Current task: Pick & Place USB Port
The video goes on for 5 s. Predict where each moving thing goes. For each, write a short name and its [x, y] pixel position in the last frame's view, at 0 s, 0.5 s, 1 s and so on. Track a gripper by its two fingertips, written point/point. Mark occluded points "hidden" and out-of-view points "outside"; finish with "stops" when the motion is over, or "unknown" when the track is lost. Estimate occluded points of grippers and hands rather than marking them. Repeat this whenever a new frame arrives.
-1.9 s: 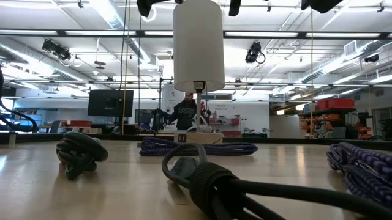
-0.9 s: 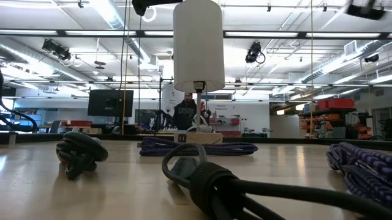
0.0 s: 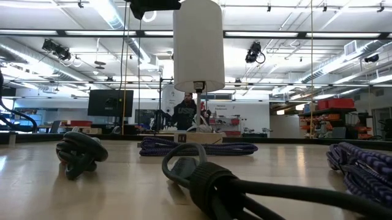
purple braided cable: [198, 147] [198, 147] [198, 147] [198, 147] [198, 147] [198, 147] [198, 147] [200, 119] [202, 71] [204, 24] hidden
robot's left gripper: [181, 5]/outside [181, 6]/outside [181, 6]/outside [181, 7]/outside [181, 7]/outside [181, 7]/outside [181, 7]/outside [181, 7]/outside [181, 7]/outside [181, 7]/outside outside
robot's right gripper: outside outside outside [270, 37]/[267, 48] [225, 75]/[221, 82] [218, 113]/[217, 114] [221, 140]/[220, 138] [230, 157]/[229, 156] [221, 122]/[221, 122] [220, 43]/[220, 44] outside

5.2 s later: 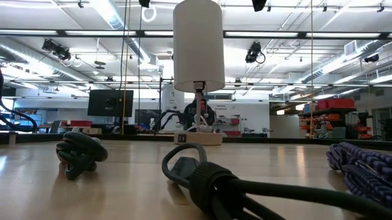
robot's right gripper: outside outside outside outside outside/[216, 2] outside/[216, 2] outside/[216, 2] outside/[216, 3] [217, 4]/[217, 9] stops

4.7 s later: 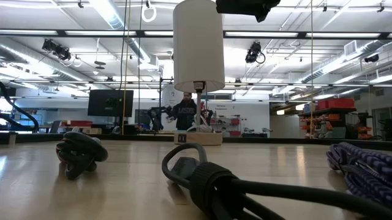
black cable with red band: [81, 155] [81, 155] [81, 155] [81, 155] [82, 155] [89, 156] [98, 158] hidden hidden hidden [191, 3]
robot's left gripper: outside outside [16, 43]/outside [93, 112]/[54, 108] [113, 124]/[82, 124] [111, 141]/[79, 144] [99, 163]/[88, 164] [134, 78]/[131, 77] outside outside outside
robot's right gripper: [217, 5]/[218, 10] [217, 5]/[218, 10] [217, 5]/[218, 10] [217, 5]/[218, 10] [217, 6]/[218, 11] [217, 7]/[218, 12] [217, 8]/[218, 13] [217, 8]/[218, 13] outside/[214, 0] outside outside

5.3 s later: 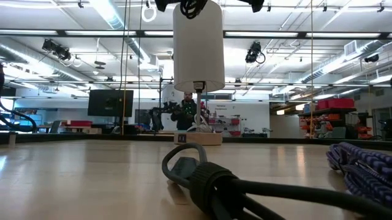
black cable with red band: [193, 5] [192, 4] [192, 4] [195, 5] [234, 13] hidden hidden hidden hidden hidden hidden
robot's left gripper: outside outside outside outside outside outside [195, 0]/outside [195, 2]/outside [194, 4]/outside [194, 3]/outside [187, 2]/outside

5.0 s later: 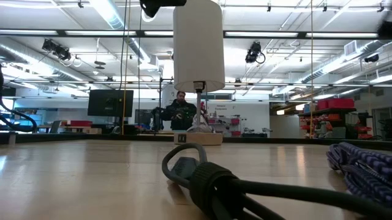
purple braided cable: [364, 171] [364, 171] [363, 173] [362, 176] [327, 165] [280, 96] hidden hidden hidden hidden [121, 7]
robot's left gripper: [187, 2]/outside [186, 4]/outside [184, 9]/outside [182, 11]/outside [181, 12]/outside [181, 13]/outside outside outside outside outside outside
robot's right gripper: outside [365, 81]/[331, 100] [366, 126]/[320, 139] [357, 151]/[307, 157] [359, 202]/[315, 192] [306, 146]/[305, 146] outside outside outside outside outside

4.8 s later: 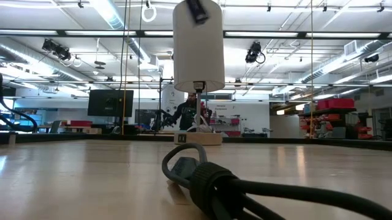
purple braided cable: [195, 6] [9, 9] hidden hidden hidden hidden hidden hidden hidden hidden hidden
robot's right gripper: outside outside outside outside/[216, 0] outside/[217, 1] outside/[217, 3] [217, 1]/[218, 4] [216, 2]/[218, 6] [217, 3]/[218, 7] [216, 16]/[217, 18] [215, 15]/[217, 18]

